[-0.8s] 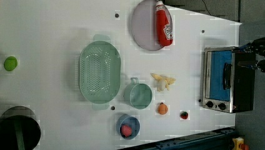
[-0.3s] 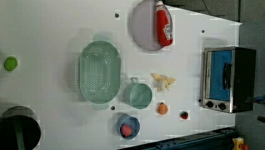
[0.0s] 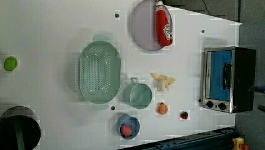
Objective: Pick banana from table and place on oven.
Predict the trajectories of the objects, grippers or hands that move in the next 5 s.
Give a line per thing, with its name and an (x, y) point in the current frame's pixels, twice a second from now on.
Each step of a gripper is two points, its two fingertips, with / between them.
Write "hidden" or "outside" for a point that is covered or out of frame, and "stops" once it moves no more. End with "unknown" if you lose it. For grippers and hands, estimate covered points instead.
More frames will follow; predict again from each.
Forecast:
peeled toy banana: (163, 82) (163, 82) (163, 82) (163, 82) (162, 81) (167, 75) (198, 71) (243, 68) (252, 74) (250, 79) (250, 78)
robot gripper: (248, 89)/(258, 107) (198, 70)/(209, 86) (170, 81)/(181, 93) (163, 79)/(172, 89) (157, 77)/(165, 85) (165, 74)/(171, 79) (197, 69)/(204, 76) (242, 65)/(251, 71) (252, 71)/(259, 77) (250, 76)/(256, 83) (250, 74)/(256, 83)

